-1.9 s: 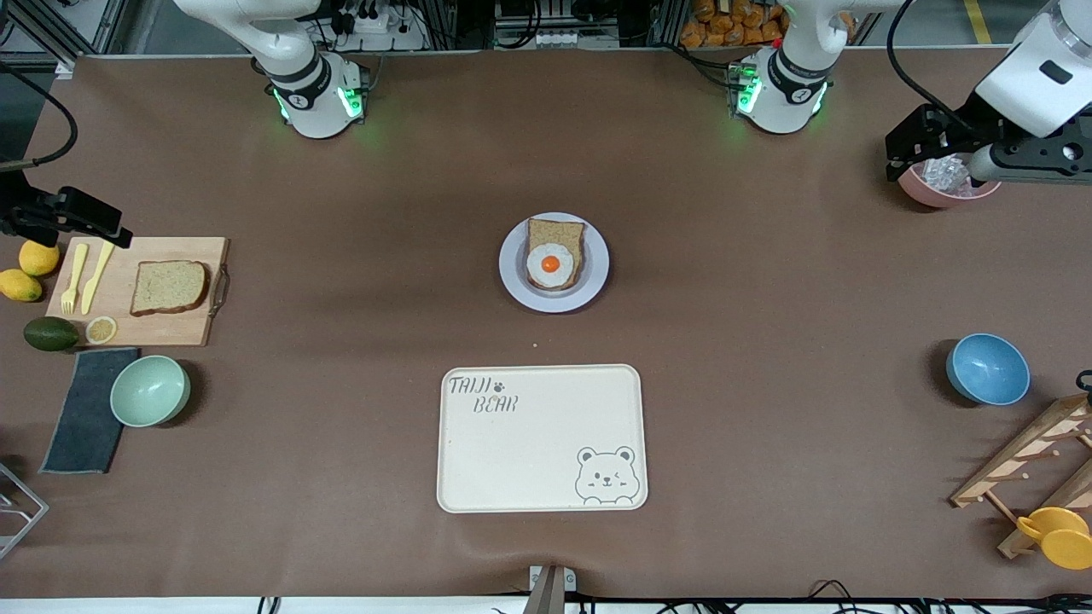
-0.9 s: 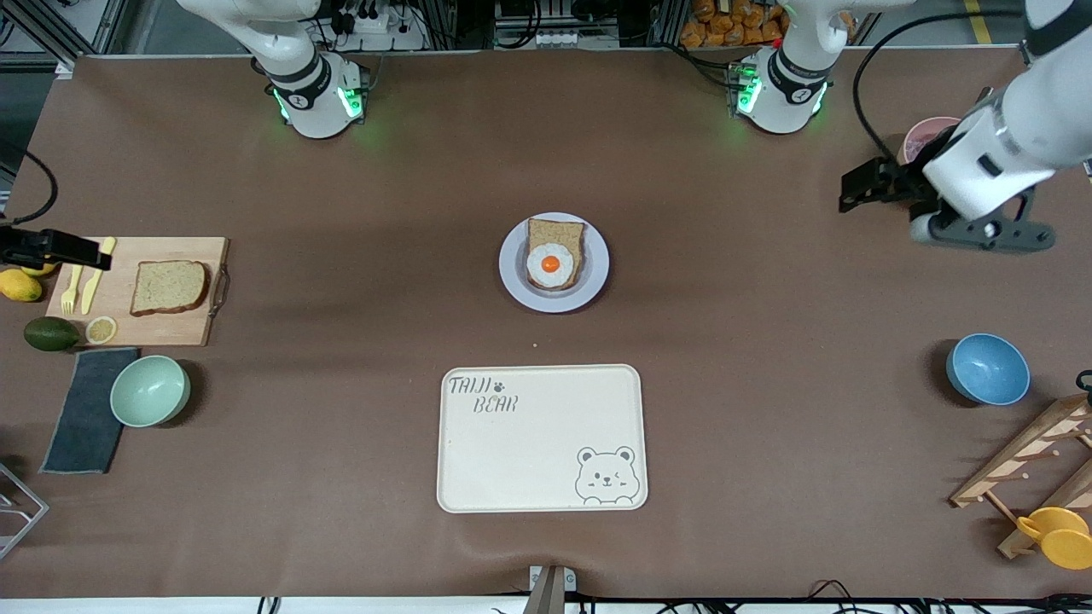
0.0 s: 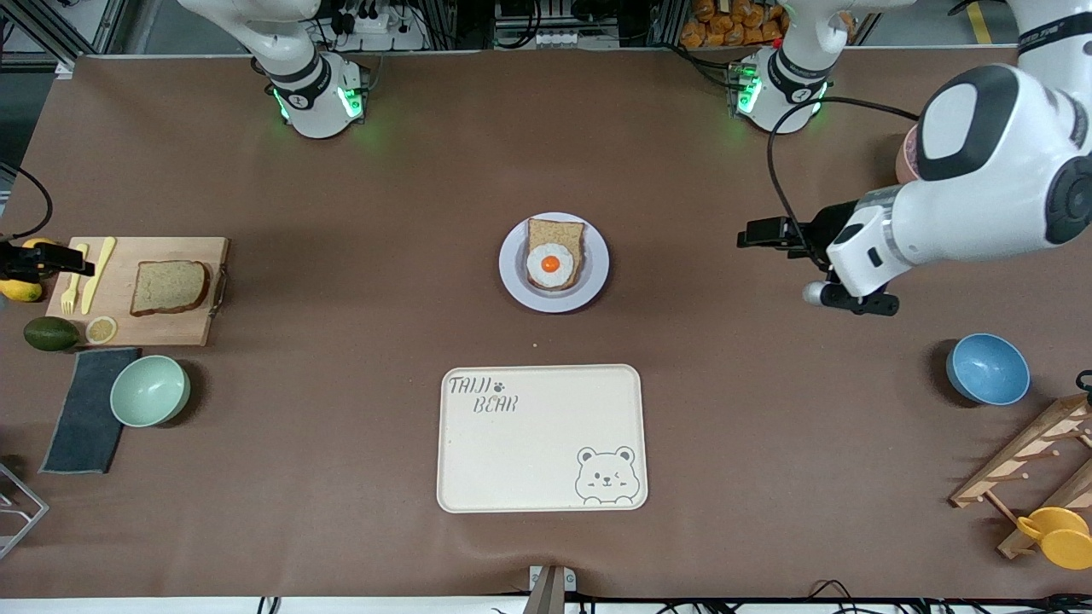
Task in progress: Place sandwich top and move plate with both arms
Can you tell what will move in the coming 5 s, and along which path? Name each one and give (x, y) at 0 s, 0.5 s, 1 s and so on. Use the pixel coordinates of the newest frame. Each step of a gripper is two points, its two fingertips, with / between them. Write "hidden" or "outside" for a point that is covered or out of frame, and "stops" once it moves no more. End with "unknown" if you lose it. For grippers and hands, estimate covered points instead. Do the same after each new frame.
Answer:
bread slice with rounded dark crust: (169, 287) (169, 287) (169, 287) (169, 287) (169, 286) (173, 283) (179, 281) (210, 277) (274, 287) (363, 290) (472, 277)
robot's left gripper: (738, 242)/(784, 252) (701, 262)/(739, 266) (734, 286)/(763, 286) (733, 297)/(760, 294) (711, 301)/(740, 300) stops
robot's right gripper: (41, 278)/(92, 271) (73, 299)/(115, 287) (108, 305)/(134, 296) (122, 305)/(142, 297) (136, 305)/(142, 303) (137, 301)/(140, 299) (144, 295)/(146, 294) (171, 292)/(172, 292) (233, 305)/(234, 305) (320, 312)/(322, 311) (432, 290)/(435, 290)

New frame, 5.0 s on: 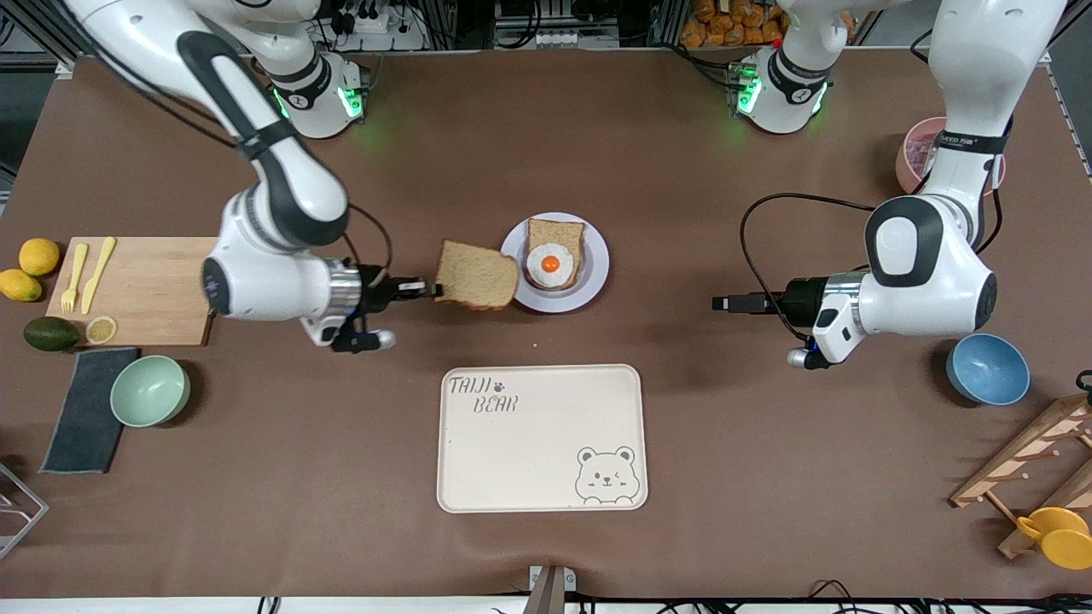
bread slice with rounded dark crust: (476, 276) (523, 266) (535, 263) (547, 260) (560, 258) stops
robot's left gripper: (713, 304)/(742, 303) (713, 305)/(742, 303) (712, 305)/(741, 303) (691, 299)/(720, 296) (663, 292)/(690, 296) (609, 290)/(633, 297) (587, 282)/(613, 291) (591, 280)/(617, 291) (592, 281)/(618, 291) (592, 281)/(618, 291) (587, 275)/(611, 284)
robot's right gripper: (436, 289)/(438, 289) (489, 276)/(491, 276) (513, 272)/(515, 272) (522, 265)/(525, 265) (494, 275)/(522, 278) (433, 286)/(469, 292) (304, 298)/(350, 302) (185, 285)/(239, 296) (79, 245)/(145, 256) (73, 238)/(139, 249) (91, 245)/(159, 253)

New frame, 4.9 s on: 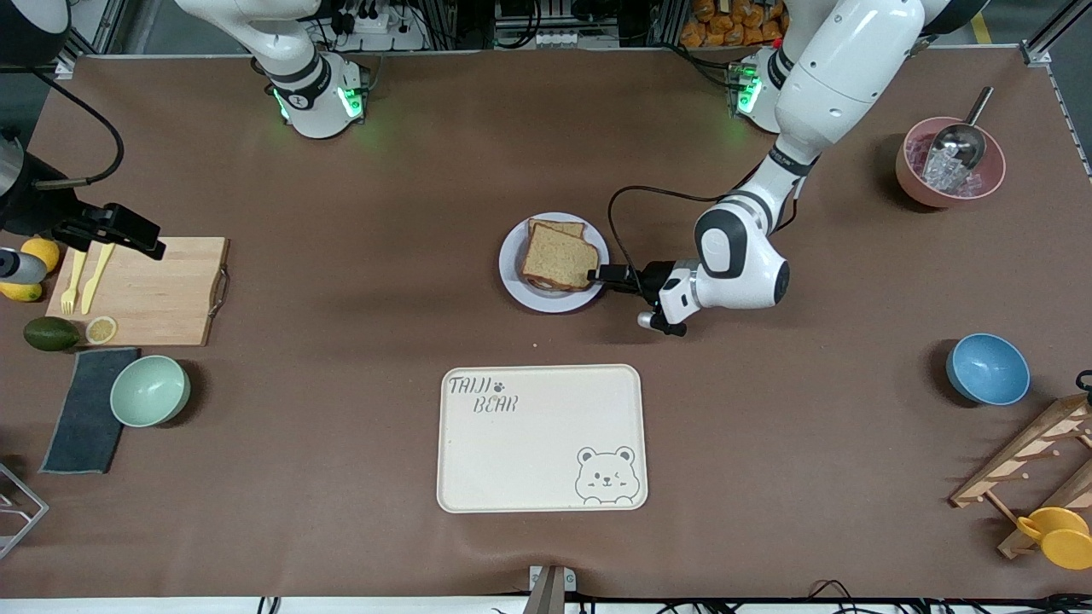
bread slice with rounded dark crust: (560, 258) (560, 258) (560, 258) (560, 258) (546, 255) (531, 261) (535, 282) (537, 313) (551, 364) (557, 399) (553, 415)
round white plate: (553, 263) (553, 263) (553, 263) (553, 263) (541, 259) (529, 263) (530, 285) (531, 316) (544, 366) (552, 402) (547, 419)
square bread slice: (555, 254) (555, 254) (555, 254) (555, 254) (542, 251) (529, 254) (528, 275) (526, 305) (536, 354) (543, 390) (539, 407)
robot's left gripper: (588, 276)/(612, 286) (586, 272)/(609, 283) (590, 272)/(611, 284) (599, 274)/(611, 281) (575, 262)/(576, 264) (571, 266)/(572, 267) (576, 280)/(577, 281) (579, 309)/(580, 309) (592, 352)/(592, 353) (600, 382)/(600, 382) (591, 401)/(592, 402)

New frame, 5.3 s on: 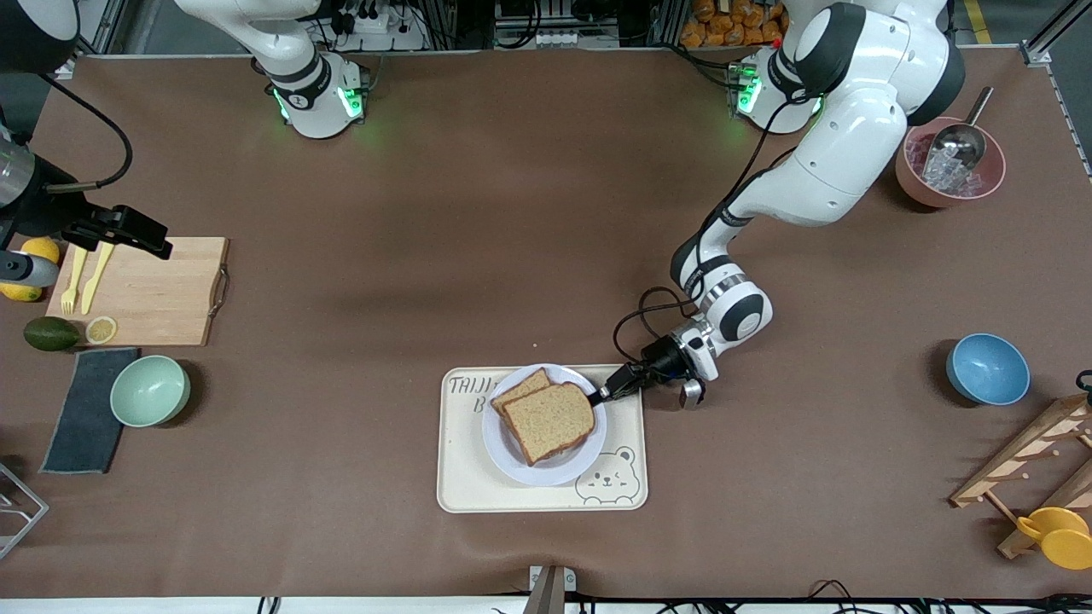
bread slice with rounded dark crust: (549, 421) (558, 425) (566, 428) (566, 430) (565, 432) (567, 433) (577, 433) stops
round white plate: (543, 425) (551, 428) (559, 431) stops
square bread slice: (536, 413) (544, 416) (552, 419) (553, 420) stops
robot's left gripper: (589, 403)/(589, 404) (589, 403)/(589, 405) (603, 404)/(604, 413) (612, 405)/(612, 415) (609, 402)/(608, 413) (620, 411)/(625, 420) (652, 425)/(664, 428) (704, 427)/(727, 419) (761, 435)/(792, 427) (774, 453)/(814, 453) (792, 470)/(833, 478)

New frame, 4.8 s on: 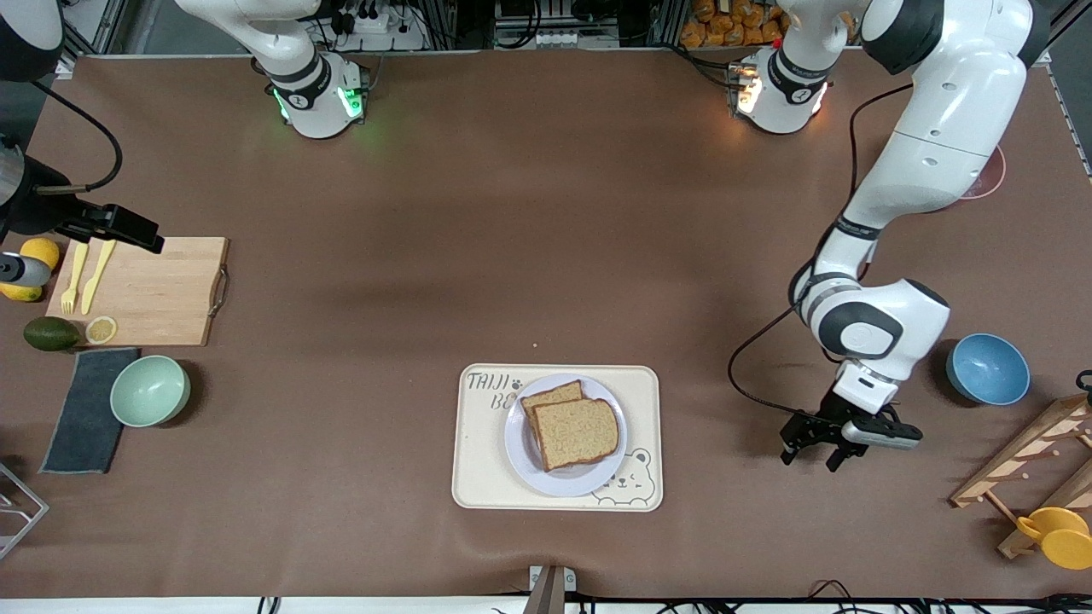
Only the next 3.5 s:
robot's left gripper: (787, 464)/(829, 470) (794, 468)/(835, 478) (811, 424)/(860, 435) (851, 341)/(908, 350) (860, 276)/(924, 277) (858, 247)/(924, 253) (869, 229)/(938, 242) (882, 235)/(953, 247)
robot's right gripper: (94, 236)/(159, 246) (94, 236)/(159, 246) (94, 236)/(159, 245) (110, 238)/(173, 246) (121, 244)/(182, 251) (152, 255)/(213, 260) (213, 291)/(273, 298) (110, 264)/(173, 276)

